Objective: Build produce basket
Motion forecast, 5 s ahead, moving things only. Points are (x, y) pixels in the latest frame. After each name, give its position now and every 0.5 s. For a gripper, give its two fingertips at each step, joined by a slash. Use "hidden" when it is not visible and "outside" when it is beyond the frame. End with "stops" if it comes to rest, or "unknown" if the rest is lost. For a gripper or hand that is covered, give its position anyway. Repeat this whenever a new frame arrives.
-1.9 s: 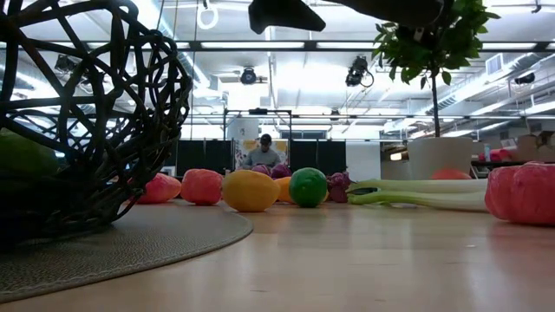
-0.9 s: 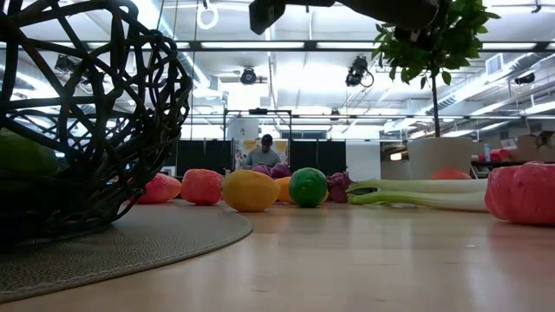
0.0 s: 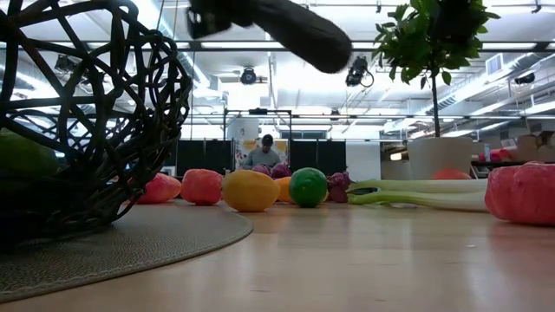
dark green cucumber: (290, 24) (175, 37) (77, 75) (63, 130) stops
red bell pepper: (532, 193) (532, 193) (532, 193) (532, 193) (532, 193) (532, 193) (532, 193) (529, 193) (510, 186) (486, 184) (454, 189)
robot's left gripper: (247, 20)/(249, 3) outside outside (118, 27)/outside (276, 1)/outside (285, 9)/outside (281, 6)/outside (282, 5)/outside (281, 3)/outside outside outside
robot's right gripper: outside/(434, 37) (444, 4)/(426, 44) (440, 14)/(427, 52) (441, 31)/(439, 68) (509, 63)/(509, 96) (531, 105)/(550, 146) (552, 144)/outside (536, 169)/(534, 196) (547, 191)/(534, 218) (538, 189)/(529, 209) (508, 156)/(504, 172)

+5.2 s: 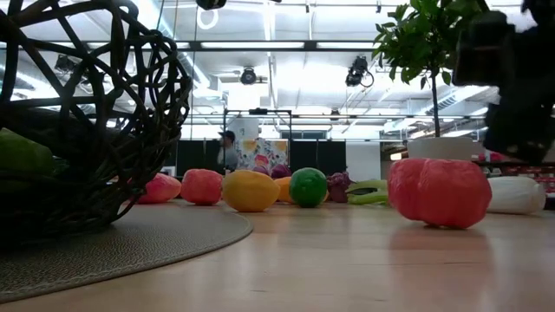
red bell pepper: (440, 193) (441, 193) (442, 192) (442, 191) (443, 190) (421, 190) (378, 119) (288, 21) hidden hidden hidden
robot's right gripper: (488, 118)/(481, 148) outside/(393, 71) outside/(368, 39) (439, 87)/(398, 116) (476, 165)/(422, 175) (446, 191)/(408, 200) (389, 102)/(372, 142) outside/(287, 0) outside outside outside

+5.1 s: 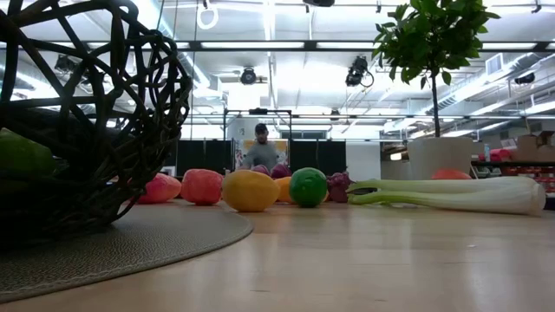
dark green cucumber: (62, 132) (62, 132) (62, 132) (62, 133) (60, 137) (57, 142) stops
robot's right gripper: outside outside outside/(306, 20) outside/(368, 79) (537, 38)/(476, 103) outside outside outside outside outside outside

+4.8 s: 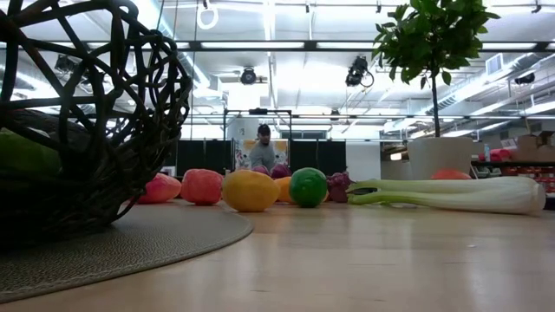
long red chili pepper: hidden hidden (464, 3) hidden hidden hidden hidden hidden hidden hidden (91, 54)

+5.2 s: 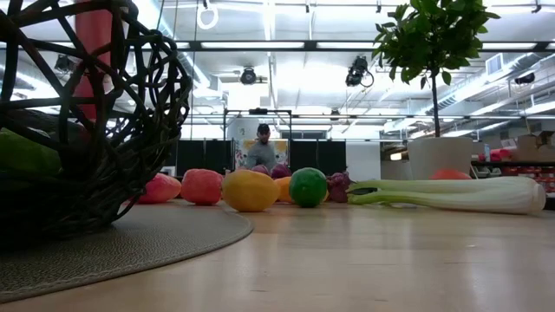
long red chili pepper: (91, 54) (97, 124) (98, 139) stops
yellow lemon: (251, 191) (251, 191) (251, 191) (251, 191) (251, 191) (248, 191) (235, 177) (223, 111) (211, 45) (171, 14) (113, 5)
robot's left gripper: outside outside (153, 33)/(174, 17) (238, 89)/(252, 69) (245, 144)/(248, 130) (253, 186)/(257, 180) (241, 198)/(243, 196) (220, 155)/(223, 150) (231, 55)/(246, 35) (126, 20)/outside (120, 29)/outside
robot's right gripper: outside outside outside outside/(392, 7) outside/(402, 5) outside/(413, 19) (397, 3)/(422, 29) (393, 11)/(408, 32) (403, 5)/(412, 24) outside/(454, 21) (484, 19)/(497, 43)

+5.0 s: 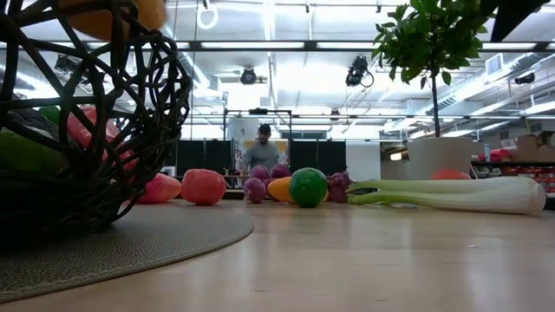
yellow lemon: (113, 5) (101, 40) (89, 75) (79, 102) stops
green lime: (308, 187) (308, 187) (308, 187) (308, 187) (308, 187) (308, 187) (308, 187) (307, 187) (307, 186) (324, 187) (351, 187)
robot's left gripper: (120, 29)/outside (150, 46)/(133, 16) (258, 15)/outside (263, 38)/(270, 18) (235, 84)/(241, 66) (187, 115)/(197, 106) (189, 111)/(213, 97) (205, 81)/(227, 61) (186, 79)/(203, 61) (183, 73)/(197, 55) (185, 73)/(197, 55)
robot's right gripper: (484, 19)/(497, 43) (491, 14)/(520, 39) (484, 9)/(520, 35) (479, 24)/(512, 46) (459, 34)/(502, 55) (401, 56)/(438, 84) (312, 115)/(344, 131) (283, 147)/(318, 166) (269, 142)/(306, 167) (267, 114)/(304, 146) (302, 139)/(342, 158)

